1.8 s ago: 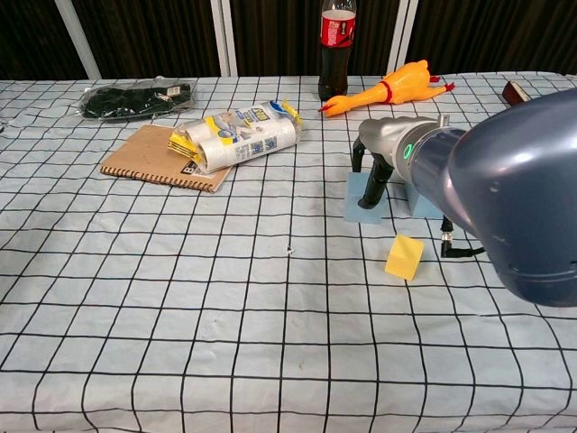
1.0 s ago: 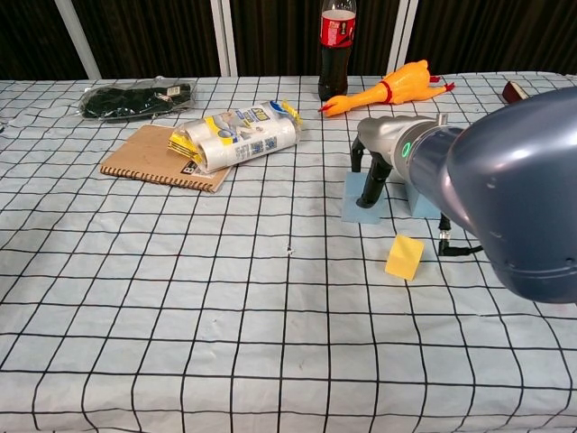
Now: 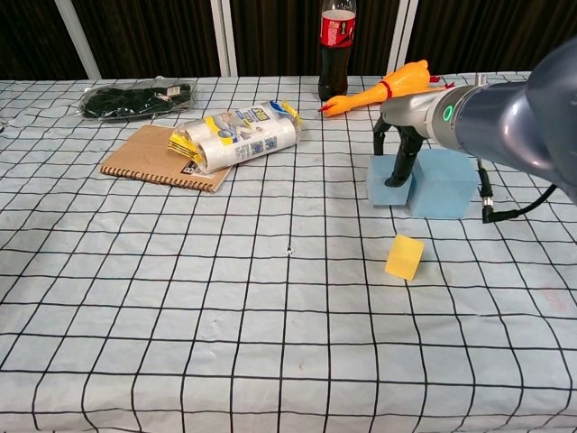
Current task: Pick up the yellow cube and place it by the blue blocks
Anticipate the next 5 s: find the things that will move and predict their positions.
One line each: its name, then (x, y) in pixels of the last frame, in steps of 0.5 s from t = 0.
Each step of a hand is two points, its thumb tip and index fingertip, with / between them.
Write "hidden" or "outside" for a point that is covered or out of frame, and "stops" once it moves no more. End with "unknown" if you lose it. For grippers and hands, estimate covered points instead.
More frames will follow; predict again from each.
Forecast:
medium blue cube: (389, 180) (397, 181) (399, 183) (401, 184) (403, 186) stops
large blue cube: (442, 184) (444, 184) (446, 184) (449, 184) (452, 184) stops
silver and black robot hand: (388, 183)/(379, 157) (397, 184)/(387, 159) (398, 185)/(389, 160) (400, 187)/(391, 162) (403, 189)/(393, 163) (405, 191)/(395, 165) (405, 192)/(394, 163) (403, 189)/(389, 157) (395, 175)/(376, 137) (436, 199)/(406, 149) (450, 266)/(419, 207)

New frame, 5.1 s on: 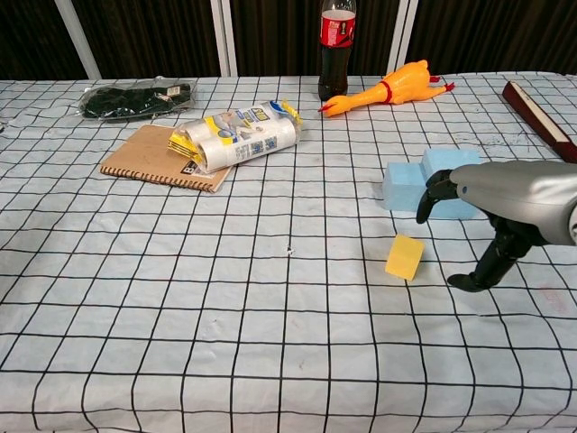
small yellow cube: (405, 257) (405, 257) (404, 258) (403, 262) (403, 266) (404, 268) (399, 270) (382, 268) (358, 201) (348, 164) (351, 174)
silver and black robot hand: (451, 281)/(420, 220) (438, 281)/(418, 224) (430, 285)/(414, 232) (417, 291)/(404, 240) (407, 289)/(398, 244) (401, 286)/(394, 248) (394, 285)/(388, 250) (378, 284)/(371, 247) (354, 215)/(347, 182) (344, 175)/(339, 148) (347, 184)/(342, 158)

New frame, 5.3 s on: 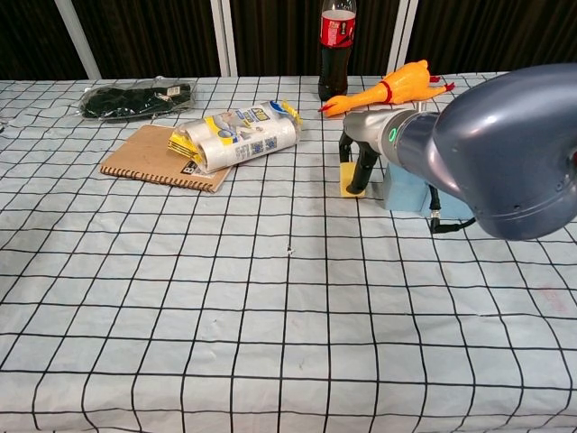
small yellow cube: (352, 180) (366, 182) (372, 185) stops
silver and black robot hand: (349, 189)/(344, 164) (363, 191)/(357, 167) (369, 194)/(363, 170) (371, 194)/(364, 170) (371, 194)/(364, 170) (375, 195)/(366, 169) (376, 196)/(368, 169) (375, 194)/(367, 169) (363, 193)/(353, 170) (353, 197)/(340, 174) (360, 204)/(346, 181)

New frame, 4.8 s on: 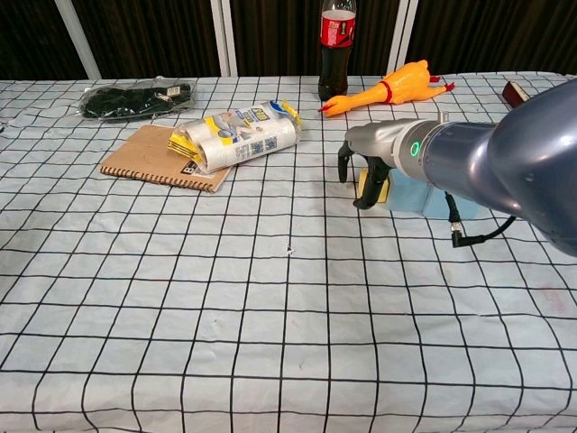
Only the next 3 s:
silver and black robot hand: (356, 204)/(343, 180) (365, 203)/(352, 181) (373, 204)/(360, 183) (373, 198)/(359, 174) (360, 173)/(344, 129) (490, 136)/(467, 62) outside

